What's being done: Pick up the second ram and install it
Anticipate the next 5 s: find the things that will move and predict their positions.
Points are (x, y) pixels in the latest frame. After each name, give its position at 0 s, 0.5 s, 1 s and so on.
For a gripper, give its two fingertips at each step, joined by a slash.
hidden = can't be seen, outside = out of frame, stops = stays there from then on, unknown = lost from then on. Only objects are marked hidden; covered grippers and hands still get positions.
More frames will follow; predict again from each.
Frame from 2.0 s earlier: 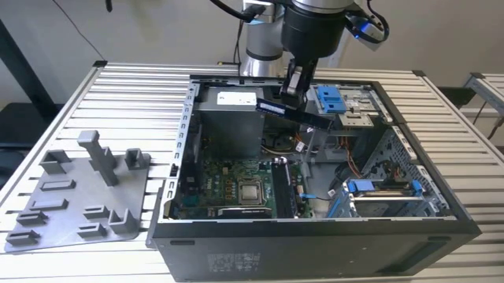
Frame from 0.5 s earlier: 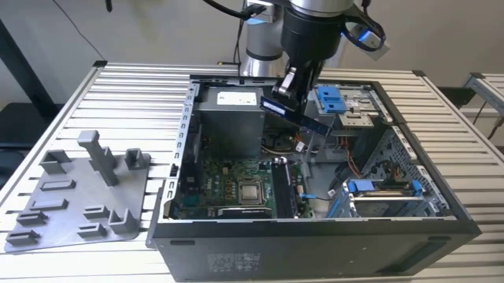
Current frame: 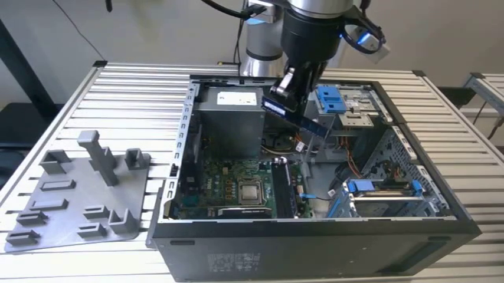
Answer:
RAM stick: (295, 118) (295, 119) (295, 120) (295, 121) (295, 122) (295, 123) (295, 125) (295, 126) stops
gripper: (294, 115)/(293, 117) (294, 116)/(293, 117) (294, 117)/(293, 118) (294, 118)/(293, 119) (294, 119)/(293, 120) (294, 120)/(293, 121) (294, 121)/(293, 122) (294, 122)/(293, 123) stops

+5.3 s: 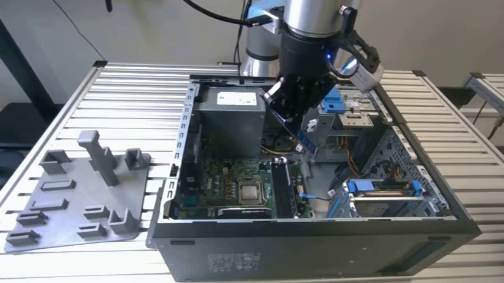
RAM stick: (296, 130) (296, 131) (296, 132) (296, 133) (296, 135) (296, 136) (296, 137) stops

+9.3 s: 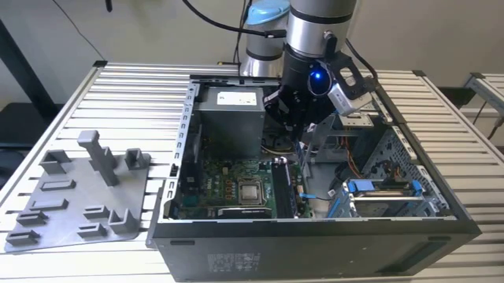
RAM stick: (298, 145) (297, 148) (296, 151) (295, 154) (294, 158) (294, 161) (293, 164) (292, 169) (290, 175) (288, 178) (286, 181)
gripper: (297, 136)/(295, 137) (297, 139)/(295, 139) (296, 142)/(294, 142) (295, 145)/(293, 145) (294, 148)/(292, 148) (294, 151)/(292, 151) (294, 154)/(292, 154) (295, 164)/(293, 164) (292, 168)/(290, 169) (289, 171)/(287, 171) (287, 173)/(285, 174)

